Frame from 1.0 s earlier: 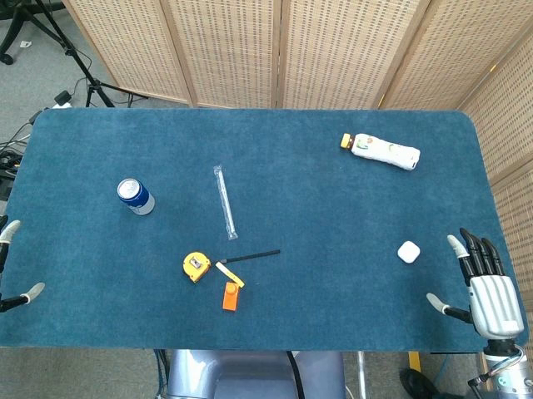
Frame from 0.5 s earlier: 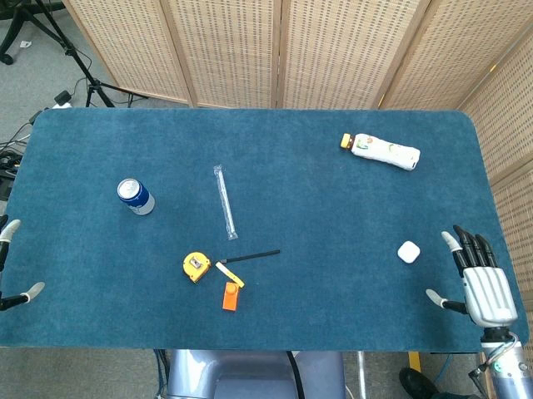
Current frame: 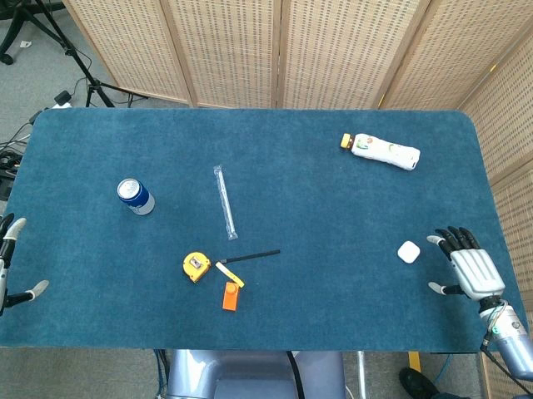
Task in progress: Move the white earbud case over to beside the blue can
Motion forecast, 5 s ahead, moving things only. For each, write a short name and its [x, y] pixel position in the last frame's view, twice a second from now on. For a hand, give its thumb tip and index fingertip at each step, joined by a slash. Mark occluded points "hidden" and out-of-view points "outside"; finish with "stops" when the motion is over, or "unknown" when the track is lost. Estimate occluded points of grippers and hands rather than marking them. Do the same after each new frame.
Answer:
white earbud case: [408, 252] [408, 252] [407, 250] [402, 241] [378, 234] [314, 216] [289, 225] [279, 229] stops
left robot hand: [47, 282]/[25, 219] [51, 282]/[30, 219] [54, 280]/[34, 218] [55, 279]/[36, 217] [57, 279]/[37, 217] [57, 283]/[39, 219] [56, 280]/[37, 216] [58, 275]/[41, 212] [101, 265]/[100, 201] [187, 259]/[206, 200] [252, 247]/[271, 196]
right robot hand: [430, 284]/[428, 238] [427, 283]/[416, 242] [415, 266]/[405, 234] [404, 252]/[397, 229] [380, 245]/[373, 223] [316, 227]/[308, 204] [290, 240]/[278, 198] [321, 238]/[311, 185] [403, 262]/[412, 205] [449, 280]/[474, 223] [463, 275]/[494, 217]

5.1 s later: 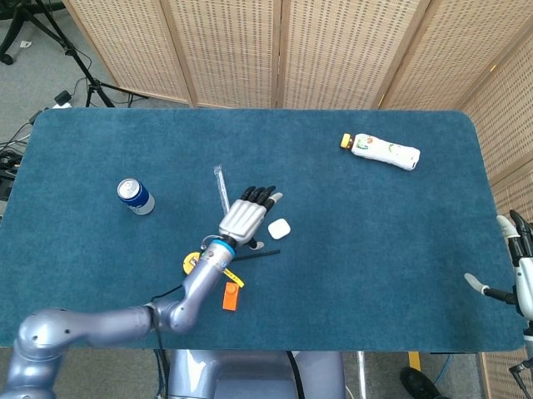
white earbud case: [279, 229] [279, 229] [279, 229] [278, 228] [276, 224] [271, 215] [218, 206] [157, 226] [117, 236] [127, 234] [135, 232]
left robot hand: [263, 244]/[281, 195] [282, 244]/[296, 202] [283, 239]/[291, 209] [285, 234]/[289, 217] [285, 227]/[287, 215] [281, 217]/[283, 208] [228, 211]/[231, 201] [163, 234]/[167, 223] [123, 244]/[127, 234] [133, 241]/[135, 231] [138, 246]/[141, 229]
right robot hand: [466, 274]/[498, 216] [468, 273]/[502, 215] [471, 271]/[507, 214] [472, 271]/[509, 213] [472, 271]/[509, 213] [469, 272]/[506, 214] [462, 276]/[495, 218] [453, 281]/[481, 223] [448, 284]/[474, 225] [451, 283]/[479, 224] [454, 282]/[483, 223]

